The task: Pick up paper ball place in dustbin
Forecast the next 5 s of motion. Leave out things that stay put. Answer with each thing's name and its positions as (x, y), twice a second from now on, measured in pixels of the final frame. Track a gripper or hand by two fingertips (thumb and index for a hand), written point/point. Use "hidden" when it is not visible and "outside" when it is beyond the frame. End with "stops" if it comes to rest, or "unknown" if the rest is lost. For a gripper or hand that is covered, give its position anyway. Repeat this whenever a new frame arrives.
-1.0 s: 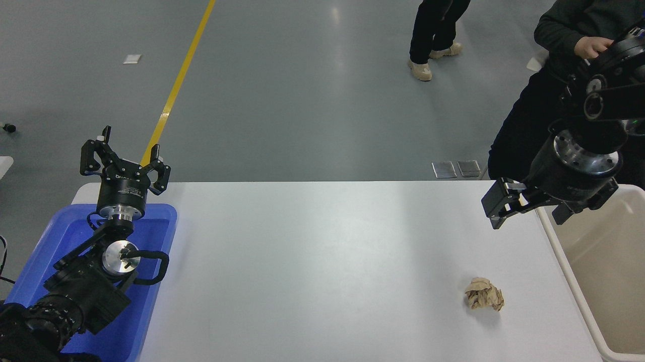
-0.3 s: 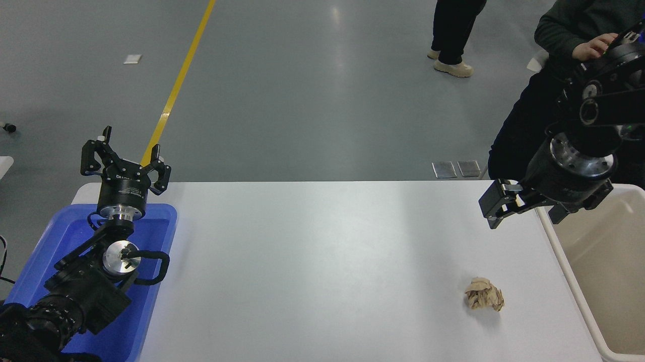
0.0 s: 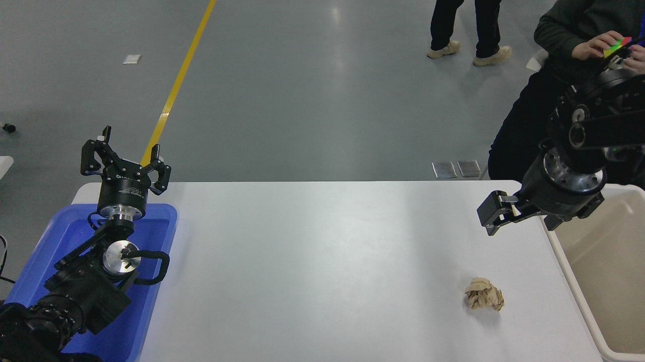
crumpled brown paper ball: (484, 295) (484, 295) (484, 295) (484, 295) (482, 296) (479, 288) (502, 261) (577, 192) (631, 149) hidden hidden
multicoloured puzzle cube: (618, 49) (618, 55) (615, 54) (617, 58) (606, 62) (614, 59) stops
human hand on the left: (621, 37)/(613, 47) (614, 43)/(608, 61) (607, 48)/(607, 69) (612, 49)/(608, 69) (605, 50)/(595, 71) (609, 48)/(603, 68) (614, 45)/(608, 65) (615, 45)/(607, 65) (612, 45)/(606, 59) (609, 47)/(607, 66) (611, 46)/(606, 66)
robot's right gripper: (494, 229)/(549, 225) (492, 245)/(542, 240) (478, 273)/(522, 270) (467, 283)/(509, 281) (471, 288)/(488, 287) (480, 288)/(480, 288) (497, 261)/(497, 261) (578, 187)/(578, 187) outside outside outside

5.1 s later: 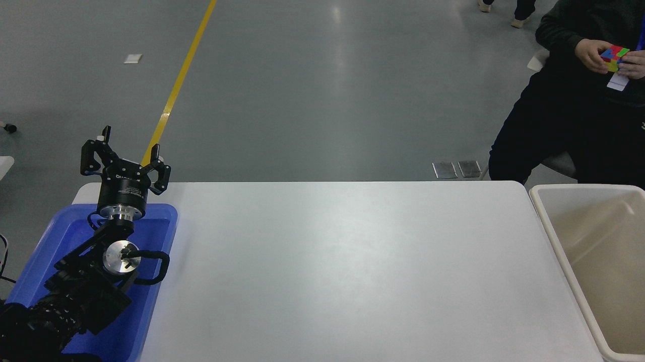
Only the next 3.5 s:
human hand on the right: (628, 55)/(619, 66) (626, 49)/(614, 62) (624, 58)/(616, 65) (634, 55)/(607, 61) (635, 54)/(610, 63) (631, 56)/(609, 66) (630, 56)/(614, 65) (628, 58)/(616, 69)
robot's right gripper: outside (629, 257)/(629, 258) (628, 251)/(631, 291) (644, 221)/outside (597, 168)/(593, 206) (499, 116)/(477, 153) (463, 138)/(429, 162) (469, 152)/(434, 172)

